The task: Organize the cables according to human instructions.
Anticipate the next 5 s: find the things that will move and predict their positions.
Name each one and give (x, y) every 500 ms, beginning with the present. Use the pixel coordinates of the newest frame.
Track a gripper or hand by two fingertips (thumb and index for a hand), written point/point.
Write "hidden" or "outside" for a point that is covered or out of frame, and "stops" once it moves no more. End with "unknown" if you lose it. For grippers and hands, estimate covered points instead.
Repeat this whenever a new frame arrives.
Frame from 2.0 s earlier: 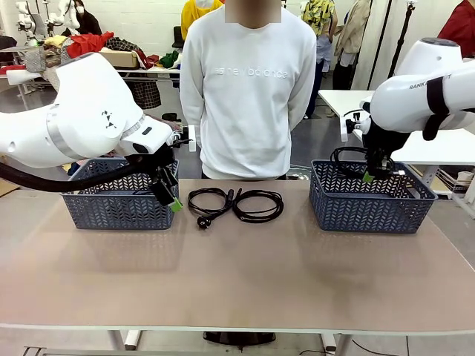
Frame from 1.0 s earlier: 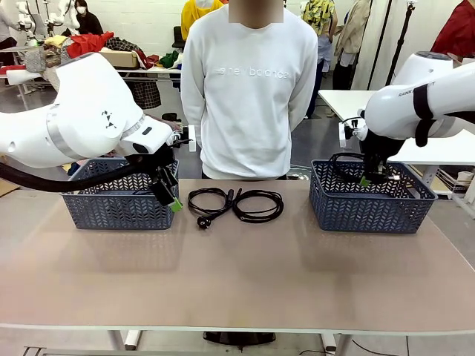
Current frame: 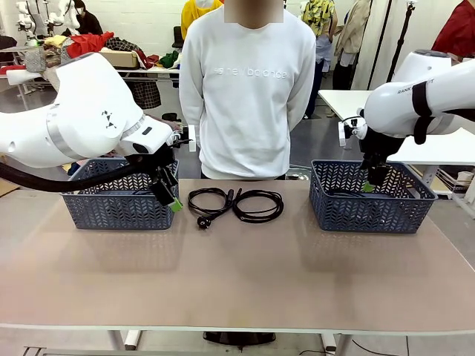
human hand: outside outside outside outside outside outside outside (143, 140)/(132, 155) (143, 157)/(134, 174) (142, 166)/(134, 185) (140, 165)/(131, 183)
robot's right gripper: (364, 173)/(366, 190) (363, 171)/(365, 191) (362, 171)/(364, 191) (353, 171)/(347, 190) (333, 181)/(321, 199) (316, 191)/(304, 211) stops

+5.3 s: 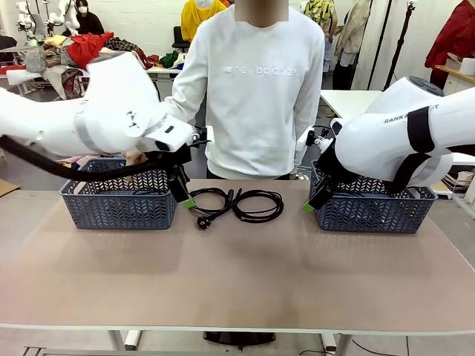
human hand: (138, 164)/(130, 182) (138, 163)/(130, 181) (137, 162)/(129, 180) (137, 160)/(129, 178) (138, 158)/(129, 176) (139, 156)/(131, 173) (141, 154)/(134, 172) (142, 155)/(135, 173) (145, 156)/(138, 174) stops
robot's left gripper: (188, 207)/(186, 183) (207, 203)/(200, 181) (221, 202)/(212, 182) (222, 201)/(213, 182) (224, 204)/(214, 185) (224, 210)/(215, 193) (223, 215)/(215, 197) (223, 219)/(215, 201) (223, 221)/(215, 203) (224, 221)/(218, 207) (223, 218)/(219, 210)

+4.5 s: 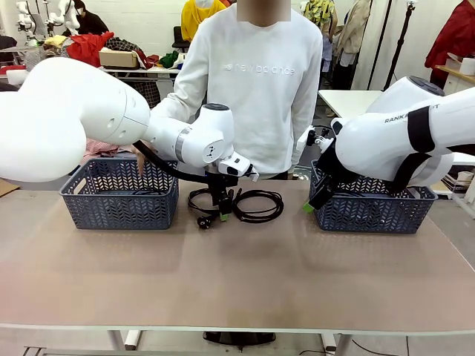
black power cord with plug: (210, 205) (210, 205) (212, 203) (204, 183) (195, 163) (187, 142) (149, 142) (139, 150) (135, 156) (133, 163) (141, 191)
robot's left gripper: (224, 221)/(218, 207) (223, 218)/(219, 210) (221, 212)/(220, 211) (222, 201)/(219, 198) (223, 177)/(221, 174) (195, 154)/(193, 151) (157, 151)/(157, 147) (143, 158)/(143, 154) (138, 166)/(138, 162) (136, 172)/(136, 168) (136, 174)/(135, 164)

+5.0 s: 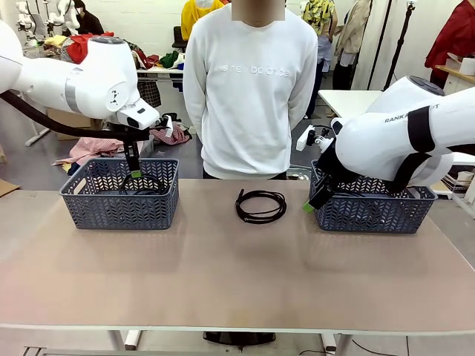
human hand: outside outside outside outside outside outside outside outside (164, 143)/(154, 154) (145, 154)/(136, 169) (142, 159)/(134, 175)
robot's left gripper: (136, 174)/(135, 164) (136, 179)/(134, 161) (138, 180)/(135, 161) (138, 180)/(136, 161) (161, 183)/(156, 165) (181, 197)/(176, 177) (189, 214)/(184, 191) stops

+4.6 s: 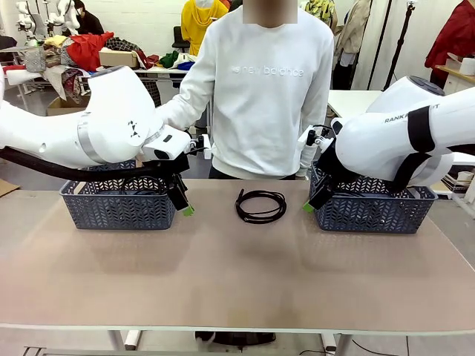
robot's left gripper: (189, 214)/(185, 191) (189, 214)/(185, 191) (189, 214)/(185, 191) (197, 201)/(188, 180) (217, 193)/(202, 176) (234, 191)/(215, 175) (233, 189)/(214, 174) (240, 192)/(215, 182) (250, 202)/(223, 195) (254, 200)/(227, 195) (256, 200)/(228, 195)

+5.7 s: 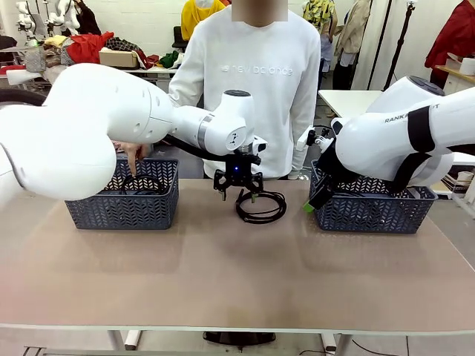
coiled black cable: (260, 207) (260, 207) (260, 207) (260, 207) (260, 207) (261, 208) (260, 206) (242, 187) (205, 165) (172, 160) (148, 159)
human hand: (140, 159)/(134, 177) (142, 159)/(136, 177) (143, 159)/(137, 178) (143, 159)/(137, 178) (143, 159)/(137, 178) (142, 158)/(135, 176) (155, 138)/(147, 152) (190, 154)/(183, 157) outside outside outside
robot's left gripper: (254, 202)/(226, 199) (252, 206)/(224, 203) (252, 207)/(225, 205) (252, 209)/(226, 207) (246, 210)/(232, 209) (241, 208)/(238, 208) (241, 208)/(237, 207) (231, 184)/(227, 184) (187, 162)/(183, 161) (147, 158)/(143, 158) (124, 160)/(120, 160)

